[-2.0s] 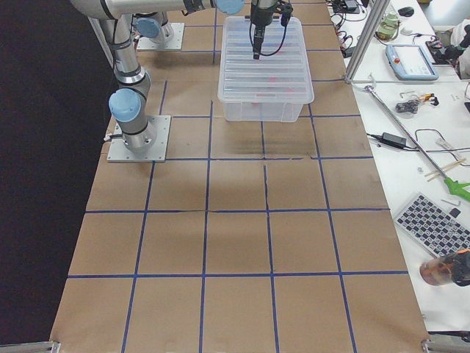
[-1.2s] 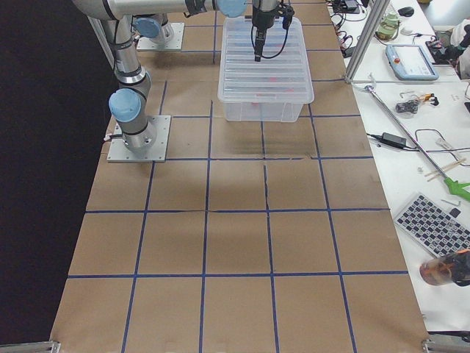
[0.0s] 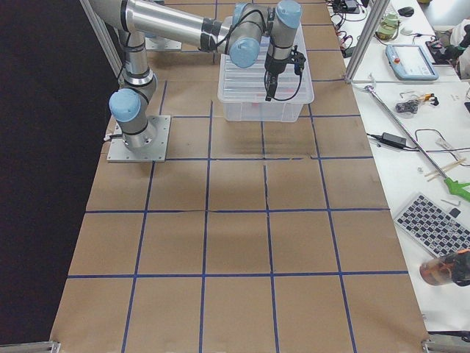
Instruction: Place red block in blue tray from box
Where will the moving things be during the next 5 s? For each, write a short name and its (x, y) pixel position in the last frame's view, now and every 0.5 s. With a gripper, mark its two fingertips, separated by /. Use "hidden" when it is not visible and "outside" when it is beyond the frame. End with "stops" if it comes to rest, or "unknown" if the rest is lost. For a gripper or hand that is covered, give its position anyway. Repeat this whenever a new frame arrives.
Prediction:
clear plastic box lid: (264, 58) (264, 58) (264, 58) (265, 59) (265, 61) (265, 63) (266, 68) (266, 72) (266, 76) (266, 80) (267, 83)
robot's right gripper: (268, 84)/(268, 100) (263, 92)/(262, 107) (262, 97)/(261, 112) (261, 99)/(260, 114) (262, 102)/(261, 118) (263, 106)/(264, 122) (265, 112)/(266, 128) (265, 117)/(267, 134) (266, 123)/(269, 140) (266, 128)/(269, 145) (266, 131)/(270, 148)

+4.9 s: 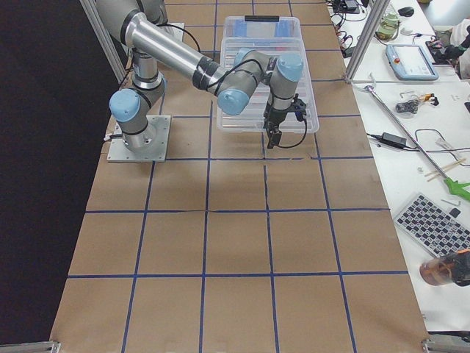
robot's left gripper: outside (265, 4)/(248, 4) (265, 14)/(248, 14) (265, 25)/(248, 26) (264, 40)/(249, 41) (267, 49)/(251, 50) (266, 52)/(251, 53) (265, 54)/(252, 54) (262, 56)/(256, 56) (264, 51)/(258, 51) (265, 38)/(258, 39)
robot's right gripper: (266, 130)/(270, 148) (267, 131)/(271, 149) (266, 134)/(271, 151) (270, 132)/(274, 150) (279, 105)/(281, 121) (277, 64)/(275, 80) (270, 53)/(266, 68) (269, 49)/(266, 64) (269, 49)/(266, 64) (262, 48)/(258, 63) (260, 48)/(257, 63)

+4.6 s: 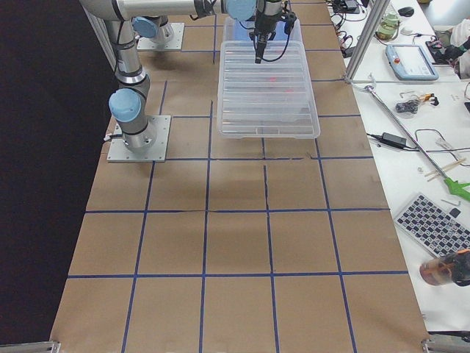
robot's left gripper: (265, 49)/(259, 49) (264, 35)/(258, 35) (262, 16)/(256, 17) (265, 2)/(259, 3) (266, 6)/(260, 6) (265, 21)/(260, 20) (262, 27)/(256, 27) (267, 22)/(252, 22) (264, 4)/(249, 4) outside outside
robot's right gripper: (261, 48)/(257, 63) (260, 48)/(257, 63) (260, 49)/(257, 63) (261, 49)/(258, 63) (265, 55)/(261, 70) (269, 75)/(268, 93) (270, 103)/(269, 123) (268, 134)/(268, 153) (259, 145)/(258, 165) (258, 145)/(257, 164) (259, 141)/(258, 160)

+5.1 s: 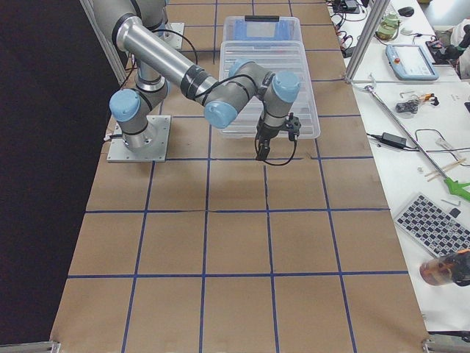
clear plastic box lid: (267, 88) (267, 83) (267, 79) (266, 75) (266, 71) (266, 68) (266, 68) (266, 67) (265, 66) stops
robot's right gripper: (260, 140)/(259, 159) (261, 135)/(261, 154) (263, 129)/(262, 148) (263, 122)/(261, 140) (263, 117)/(262, 135) (262, 112)/(261, 129) (262, 107)/(261, 124) (262, 102)/(261, 120) (262, 97)/(260, 115) (260, 93)/(258, 111) (260, 87)/(258, 105)

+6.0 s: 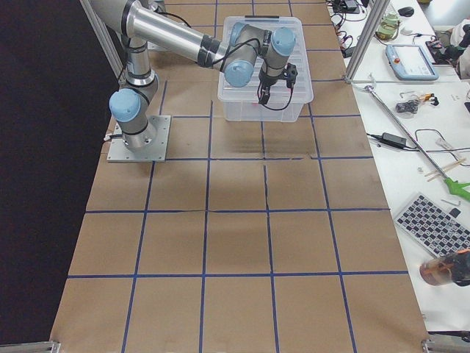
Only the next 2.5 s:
robot's right gripper: (262, 84)/(261, 102) (274, 80)/(275, 98) (278, 64)/(277, 82) (274, 48)/(272, 63) (266, 51)/(265, 65) (270, 48)/(269, 62)

